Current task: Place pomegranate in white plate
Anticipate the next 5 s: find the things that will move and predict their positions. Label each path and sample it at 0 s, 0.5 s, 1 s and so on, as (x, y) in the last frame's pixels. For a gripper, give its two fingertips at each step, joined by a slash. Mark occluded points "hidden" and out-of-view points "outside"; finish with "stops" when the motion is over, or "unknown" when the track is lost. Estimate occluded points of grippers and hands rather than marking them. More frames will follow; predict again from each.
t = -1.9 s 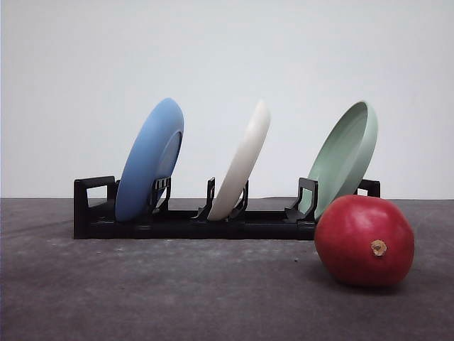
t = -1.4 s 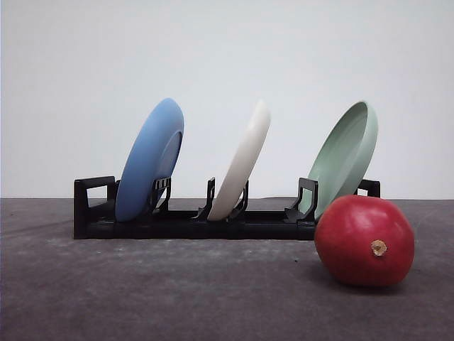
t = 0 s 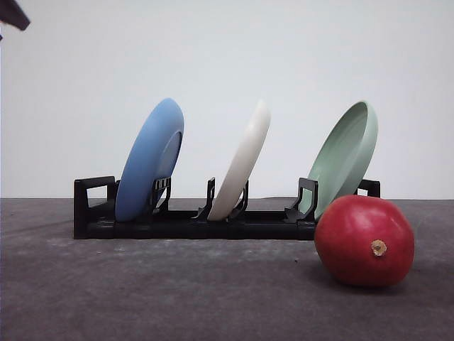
white plate: (240, 161) (240, 161) (240, 161) (240, 161) (240, 161) (236, 142) (232, 114) (208, 85) (192, 82) (181, 125) (175, 179)
robot's left gripper: (22, 21)/(37, 8) (143, 41)/(159, 30) (239, 79)/(261, 76) (262, 135)/(285, 136) (267, 145)/(268, 145) (266, 134)/(267, 134) (259, 61)/(260, 60) outside outside (223, 60)/(223, 60) (242, 170)/(243, 171)

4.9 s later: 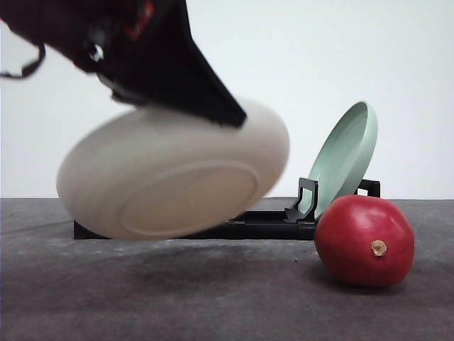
white plate: (173, 168) (181, 224) (177, 257) (177, 267) stops
red pomegranate: (365, 241) (365, 241) (365, 241) (365, 241) (365, 241) (365, 241) (365, 241) (366, 241) (362, 221) (306, 193) (218, 212)
robot's left gripper: (239, 121)/(240, 120) (239, 222)/(239, 222) (215, 247)/(233, 268) (114, 163)/(136, 157) (24, 108)/(52, 96) (14, 110)/(41, 98) (14, 110)/(41, 98) (14, 110)/(41, 98) (22, 104)/(49, 92) stops
robot's right gripper: outside outside outside outside outside (430, 91)/outside (335, 173)/(406, 197) (322, 246)/(391, 264) (335, 253)/(388, 266) (270, 180)/(312, 192) (161, 222)/(205, 229)

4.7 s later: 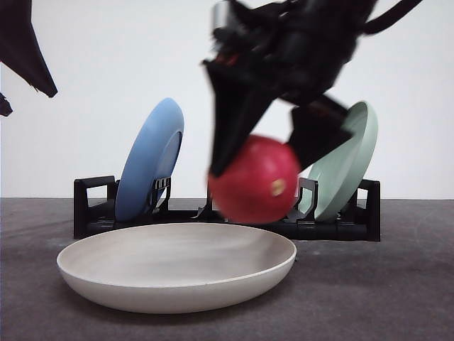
red pomegranate: (254, 180) (194, 234) (191, 234) (190, 233) (188, 233) stops
robot's left gripper: (23, 103)/(49, 91) (23, 103)/(49, 91) (24, 102)/(51, 91) (24, 102)/(51, 91) (24, 102)/(50, 91) (16, 108)/(43, 97) (26, 105)/(27, 105) (25, 97)/(26, 96) outside outside outside
robot's right gripper: (211, 182)/(252, 194) (151, 238)/(197, 243) (140, 238)/(202, 245) (152, 157)/(208, 170) (263, 126)/(308, 150) (360, 154)/(409, 176) (383, 161)/(384, 162) stops

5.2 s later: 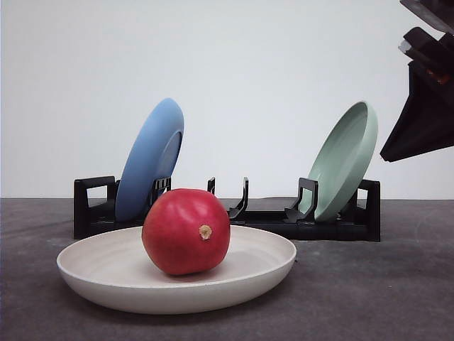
robot's right gripper: (383, 161)/(384, 162) (382, 161)/(384, 162) (401, 120)/(402, 121) outside outside stops

